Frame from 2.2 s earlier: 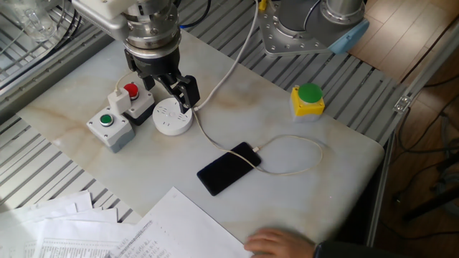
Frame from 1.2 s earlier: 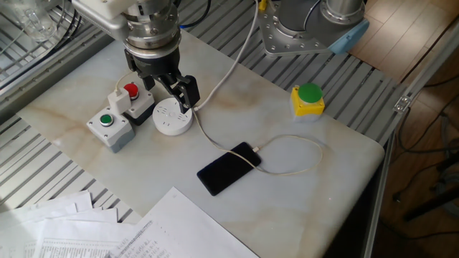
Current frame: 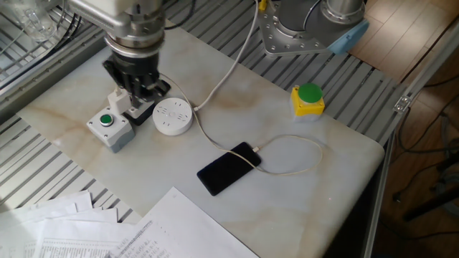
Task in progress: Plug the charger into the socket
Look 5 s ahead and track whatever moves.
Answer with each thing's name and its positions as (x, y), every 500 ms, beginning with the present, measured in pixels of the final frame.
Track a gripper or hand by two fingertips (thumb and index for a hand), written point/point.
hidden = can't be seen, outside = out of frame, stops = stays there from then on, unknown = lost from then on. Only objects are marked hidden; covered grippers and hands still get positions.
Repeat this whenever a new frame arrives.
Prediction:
gripper: (140, 103)/(140, 103) (126, 96)/(125, 96) (126, 96)/(125, 95) (132, 97)/(131, 97) (128, 97)/(125, 95) (121, 96)/(94, 79) (120, 95)/(94, 80) (123, 100)/(98, 86) (124, 103)/(101, 89) (125, 104)/(104, 91) (124, 105)/(107, 93)

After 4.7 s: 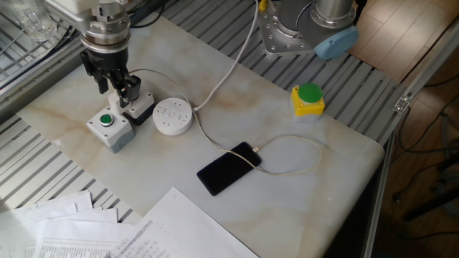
white charger plug: (119, 100) (119, 100) (119, 100) (119, 100) (119, 97) (123, 87) (134, 85) (152, 98) (160, 106) (162, 110) (160, 116)
round white power socket: (173, 116) (173, 116) (173, 116) (173, 116) (173, 116) (173, 116) (173, 116) (173, 116) (173, 121) (170, 135) (163, 143)
hand on the right: outside outside outside outside outside outside outside (276, 140)/(265, 123) (224, 126)/(217, 115) (195, 130)/(190, 124) (190, 134)/(185, 128)
gripper: (125, 105)/(106, 92) (124, 105)/(108, 93) (124, 105)/(110, 95) (124, 105)/(111, 95) (118, 97)/(118, 97) (119, 82)/(119, 81) (135, 80)/(135, 80) (152, 95)/(151, 95) (161, 103)/(161, 103) (164, 107)/(164, 107) (161, 112)/(161, 112)

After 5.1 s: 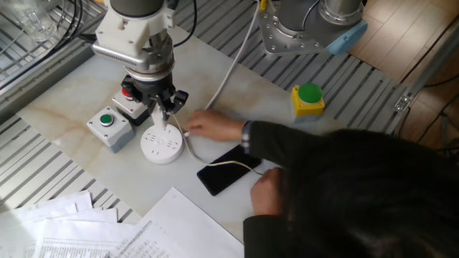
white charger plug: (160, 117) (161, 121) (162, 122) (163, 123) (164, 123) (164, 123) (165, 123) (166, 124) stops
hand on the left: (287, 176)/(278, 169) (288, 176)/(278, 170) (294, 177)/(282, 170) (280, 240)/(271, 232) outside outside outside outside outside outside outside
hand on the right: (189, 134)/(184, 128) (271, 162)/(260, 150) (297, 186)/(294, 177) (297, 189)/(299, 183) stops
gripper: (160, 113)/(160, 113) (160, 118)/(159, 118) (162, 121)/(161, 120) (163, 119)/(162, 119) (164, 118)/(164, 117) (166, 118)/(165, 118) (166, 119)/(165, 119) (165, 120)/(165, 120) stops

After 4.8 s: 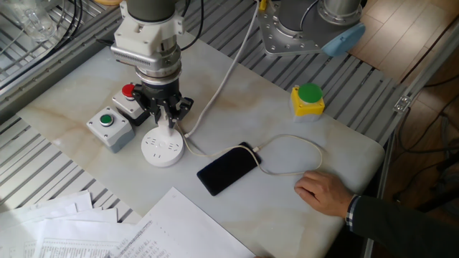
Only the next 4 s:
white charger plug: (166, 127) (166, 127) (163, 120) (161, 117) (162, 118) stops
gripper: (166, 123)/(165, 123) (165, 121)/(165, 121) (166, 115)/(155, 113) (173, 115)/(148, 111) (177, 115)/(146, 111) (180, 114)/(145, 110) (180, 110)/(143, 107) (173, 84)/(138, 82) (153, 61)/(139, 59)

